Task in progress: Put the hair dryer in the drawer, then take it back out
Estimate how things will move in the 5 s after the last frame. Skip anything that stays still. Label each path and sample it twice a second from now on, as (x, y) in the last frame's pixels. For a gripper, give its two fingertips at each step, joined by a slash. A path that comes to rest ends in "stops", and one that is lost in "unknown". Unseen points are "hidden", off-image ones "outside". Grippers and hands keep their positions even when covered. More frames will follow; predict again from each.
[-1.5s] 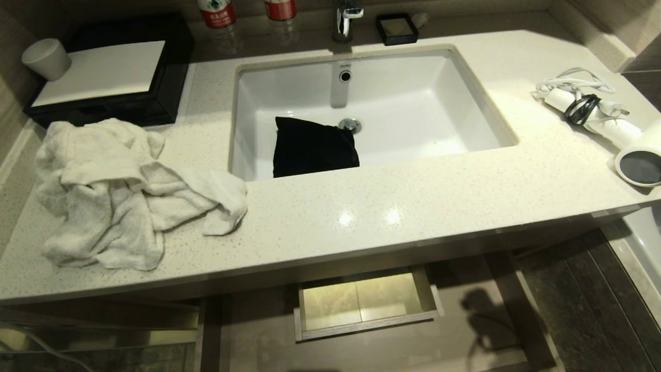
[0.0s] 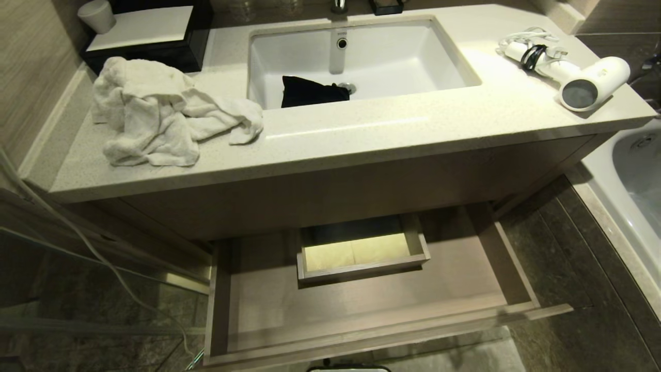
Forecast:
light wooden drawer: (367, 287) (369, 285) (372, 279) (375, 273) (376, 266) (376, 263) (375, 260) (375, 260) (375, 260) (373, 258) (368, 231)
robot's right gripper: outside outside outside outside (659, 244)/(660, 243) (641, 249)/(643, 248) (635, 268)/(637, 268) (659, 345)/(660, 344) (631, 350)/(633, 349) (606, 316)/(607, 315) (580, 248)/(582, 247)

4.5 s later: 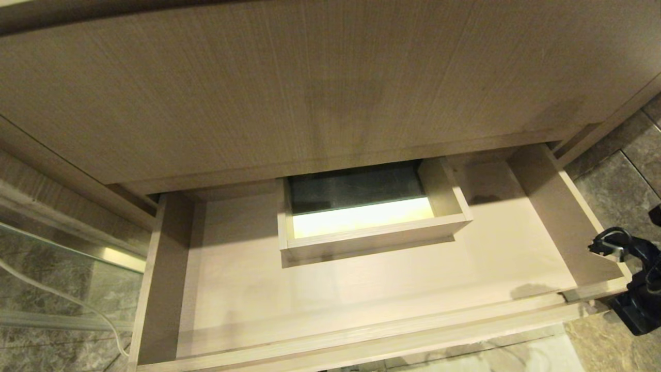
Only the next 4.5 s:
light wooden drawer: (374, 259) (368, 233) (365, 209) (361, 192) (360, 188) stops
robot's right gripper: (608, 319)/(609, 318) (582, 254)/(583, 253) (577, 227)/(578, 227) (590, 235)/(591, 235) (566, 214)/(567, 213) (556, 210)/(557, 209) (625, 239)/(626, 239) outside outside outside

